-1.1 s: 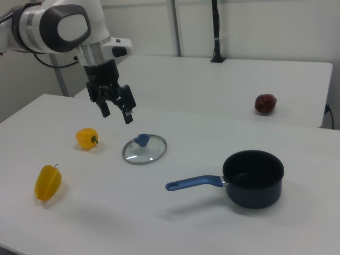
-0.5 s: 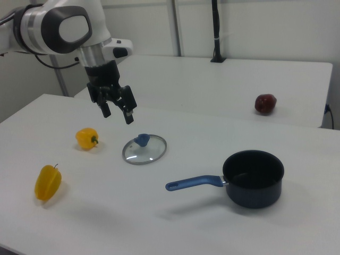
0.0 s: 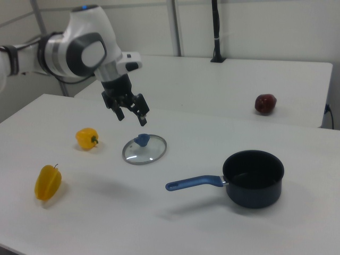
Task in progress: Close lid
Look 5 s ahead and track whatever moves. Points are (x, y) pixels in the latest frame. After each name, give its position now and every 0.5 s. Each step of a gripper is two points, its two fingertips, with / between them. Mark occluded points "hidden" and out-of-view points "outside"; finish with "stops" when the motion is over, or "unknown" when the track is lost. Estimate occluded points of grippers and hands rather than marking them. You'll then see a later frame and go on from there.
glass lid with blue knob: (144, 149) (144, 149) (144, 149) (144, 149) (144, 149) (145, 148) (147, 147) (168, 132) (208, 135) (241, 153) (253, 164)
gripper: (144, 124)/(124, 120) (147, 133)/(128, 128) (150, 141)/(132, 135) (149, 143)/(132, 138) (150, 142)/(134, 138) (150, 141)/(136, 139) (150, 140)/(138, 138) (164, 121)/(153, 118) (210, 127)/(199, 122) (251, 147)/(238, 140) (258, 156)/(244, 148)

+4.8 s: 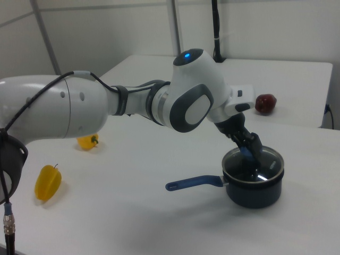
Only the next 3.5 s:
gripper: (258, 156)/(245, 148) (259, 156)/(245, 148) (259, 158)/(244, 150) (260, 159)/(245, 151) (259, 162)/(245, 154) (260, 161)/(246, 153) (262, 161)/(242, 150) (252, 148)/(229, 137)

